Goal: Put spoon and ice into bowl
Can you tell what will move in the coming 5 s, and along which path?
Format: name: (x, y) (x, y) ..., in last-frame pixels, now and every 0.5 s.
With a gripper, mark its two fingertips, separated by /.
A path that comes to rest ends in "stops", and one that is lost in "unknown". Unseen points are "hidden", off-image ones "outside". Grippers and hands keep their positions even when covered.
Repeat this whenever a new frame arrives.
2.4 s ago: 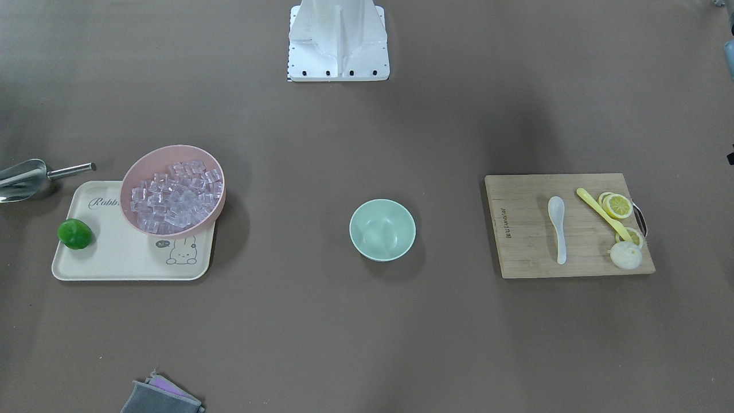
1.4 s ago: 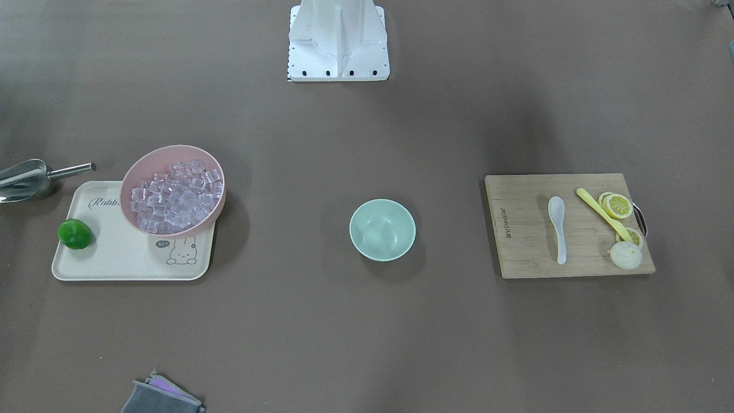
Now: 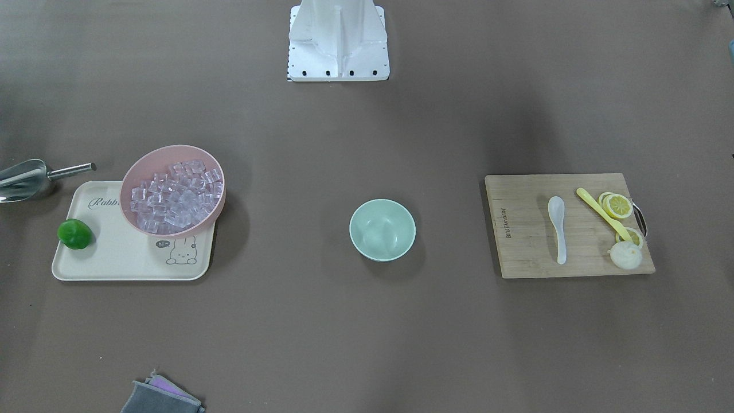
robot's left gripper: outside outside outside outside outside outside outside outside outside (721, 238)/(676, 234) (654, 246)/(611, 245)
robot's right gripper: outside outside outside outside outside outside outside outside outside (32, 201)/outside (126, 205)/(73, 219)

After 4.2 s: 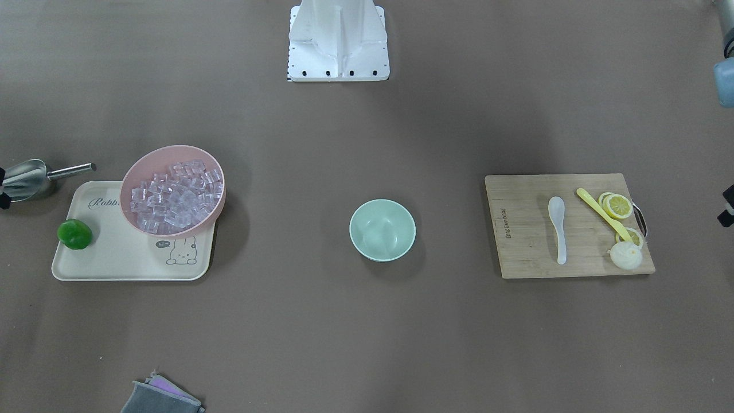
robot's left gripper: outside/(723, 225) (685, 244)/(641, 241) (642, 246)/(601, 245) (630, 246)/(589, 245) (622, 247)/(581, 246) (616, 249)/(575, 248) (612, 250)/(572, 249) (612, 251)/(571, 249) (612, 251)/(571, 250) (609, 255)/(567, 253) (596, 253)/(556, 252)
robot's right gripper: (9, 198)/outside (64, 202)/(9, 217) (162, 204)/(111, 217) (196, 195)/(152, 206) (202, 196)/(164, 204) (198, 202)/(166, 209) (193, 207)/(168, 212) (193, 213)/(169, 217) (192, 217)/(178, 220) (193, 216)/(182, 218) (207, 205)/(196, 207)

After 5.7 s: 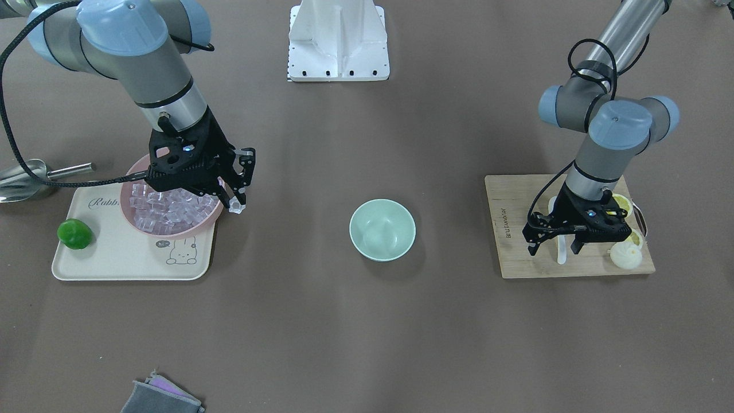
white ceramic spoon: (557, 227) (557, 227) (557, 227) (557, 227) (557, 228) (557, 228) (557, 231) (555, 238) (523, 246) (476, 254) (429, 262)
clear ice cube: (236, 206) (242, 206) (258, 205) (273, 203) (282, 201) (292, 199) (307, 200) (336, 211) (356, 220) (370, 229) (383, 238)
robot's left gripper: (572, 253)/(532, 253) (582, 239)/(542, 238) (584, 235)/(547, 234) (577, 235)/(543, 234) (568, 235)/(541, 234) (560, 236)/(546, 236) (553, 234)/(550, 234) (558, 248)/(556, 247) (517, 254)/(515, 254) (469, 267)/(466, 268) (429, 271)/(426, 271)
robot's right gripper: (241, 200)/(229, 202) (248, 199)/(236, 202) (263, 198)/(251, 201) (281, 196)/(269, 199) (291, 195)/(279, 198) (301, 193)/(289, 196) (307, 190)/(295, 194) (343, 205)/(331, 208) (372, 224)/(362, 226) (380, 217)/(366, 220) (376, 209)/(329, 218)

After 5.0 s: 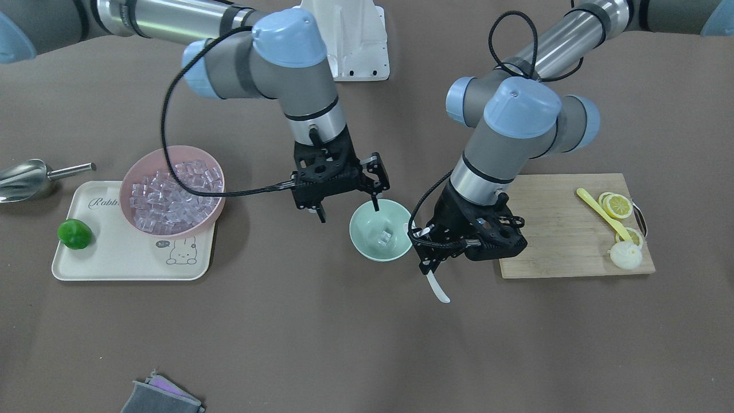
white ceramic spoon: (427, 263) (392, 246) (387, 242) stops
robot's left gripper: (427, 270)/(424, 271) (392, 252)/(389, 253) (391, 243)/(385, 243) (472, 238)/(432, 239) (669, 248)/(614, 245) outside outside outside outside outside outside
robot's right gripper: (373, 209)/(324, 219) (289, 214)/(236, 229) (258, 219)/(204, 234) (176, 220)/(117, 237) outside outside outside outside outside stops

